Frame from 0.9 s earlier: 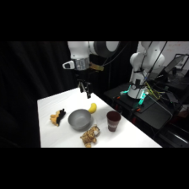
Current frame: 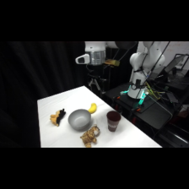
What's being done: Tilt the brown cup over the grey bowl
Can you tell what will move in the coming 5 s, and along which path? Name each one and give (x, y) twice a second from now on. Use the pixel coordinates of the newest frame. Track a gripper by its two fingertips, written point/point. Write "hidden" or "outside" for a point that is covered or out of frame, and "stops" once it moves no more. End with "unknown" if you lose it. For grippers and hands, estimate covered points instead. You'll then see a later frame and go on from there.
brown cup: (113, 121) (113, 121) (113, 121) (113, 121) (113, 121) (113, 122) (110, 114) (96, 105) (90, 100) (85, 95) (81, 91)
gripper: (93, 90)/(102, 96) (107, 100)/(120, 106) (117, 109)/(133, 114) (116, 118)/(131, 123) (118, 124)/(123, 126) (118, 124)/(119, 125) (115, 116)/(116, 116) (101, 102)/(102, 102) (90, 97)/(91, 96) (86, 90)/(86, 89) (82, 84)/(82, 83)

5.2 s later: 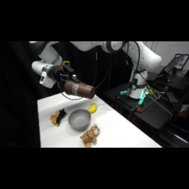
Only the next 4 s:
brown cup: (79, 89) (78, 90) (79, 93) (90, 104) (98, 112) (102, 114) (104, 116) stops
gripper: (81, 84)/(81, 83) (82, 84)/(82, 83) (84, 90)/(84, 89) (89, 104)/(90, 104) (111, 116)/(112, 116) (112, 118)/(112, 119) (107, 119)/(108, 119) (105, 114)/(113, 121) (106, 100)/(117, 106)

